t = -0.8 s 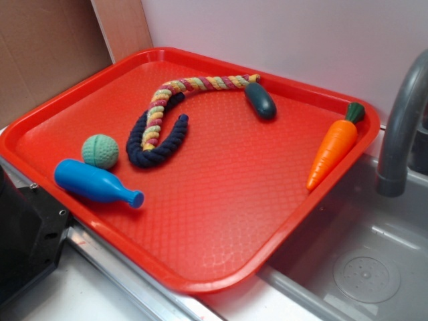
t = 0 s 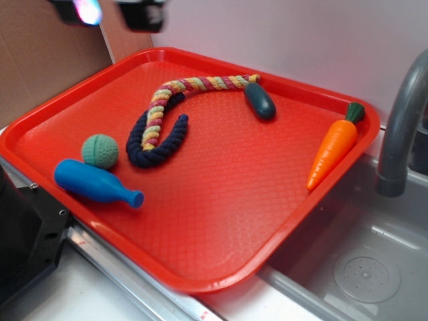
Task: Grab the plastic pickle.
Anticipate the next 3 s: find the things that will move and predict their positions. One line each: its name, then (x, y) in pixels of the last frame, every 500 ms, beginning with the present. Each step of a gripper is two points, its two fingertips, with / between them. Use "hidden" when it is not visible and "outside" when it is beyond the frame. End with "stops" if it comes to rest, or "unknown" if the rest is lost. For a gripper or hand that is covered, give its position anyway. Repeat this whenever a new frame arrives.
dark green plastic pickle: (260, 101) (260, 101) (260, 101) (260, 101) (259, 102) (241, 88) (197, 38)
robot's right gripper: (90, 27)/(140, 31) (189, 63)/(239, 51) (193, 72)/(244, 62) (230, 96)/(281, 88) (243, 109)/(291, 106) (245, 104)/(278, 106) (189, 33)/(214, 35)

